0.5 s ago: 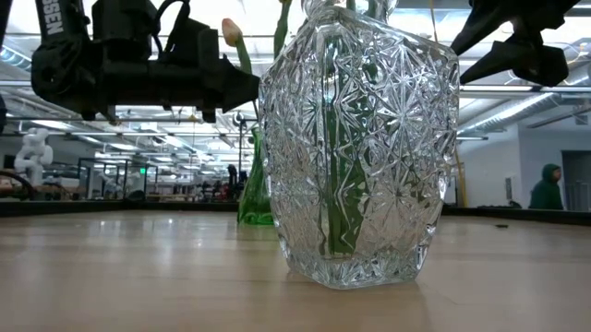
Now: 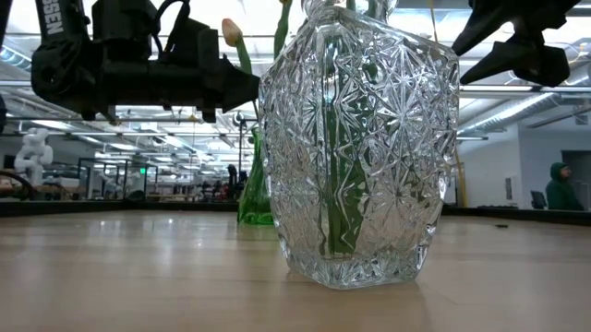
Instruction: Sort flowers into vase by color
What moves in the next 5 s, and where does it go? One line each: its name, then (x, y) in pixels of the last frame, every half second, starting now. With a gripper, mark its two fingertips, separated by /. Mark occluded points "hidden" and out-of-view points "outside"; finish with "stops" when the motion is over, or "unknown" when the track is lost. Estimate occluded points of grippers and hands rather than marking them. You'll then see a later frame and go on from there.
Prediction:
yellow tulip: (276, 78) (276, 78) (276, 78) (274, 89) (272, 103) stops
robot's left gripper: (271, 84)/(272, 83) (271, 83)/(272, 82) (272, 84)/(272, 82) (273, 80)/(273, 77) (272, 78)/(273, 68) (264, 52)/(264, 40) (225, 40)/(218, 26) (185, 52)/(176, 40) (158, 42)/(146, 28) (139, 48)/(123, 34) (148, 72)/(136, 61)

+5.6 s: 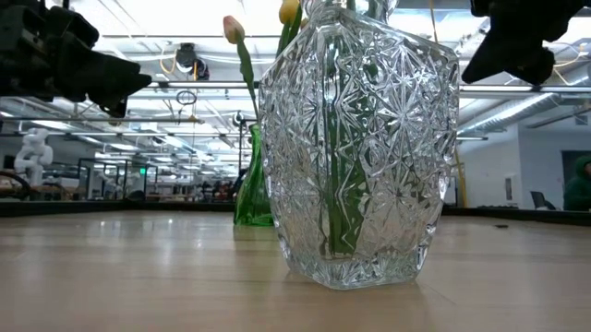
robot's right gripper: (464, 80)/(464, 81) (459, 119)/(459, 119) (436, 117)/(436, 117) (442, 100)/(442, 100) (454, 56)/(453, 56) (464, 39)/(464, 39) (466, 86)/(466, 86) stops

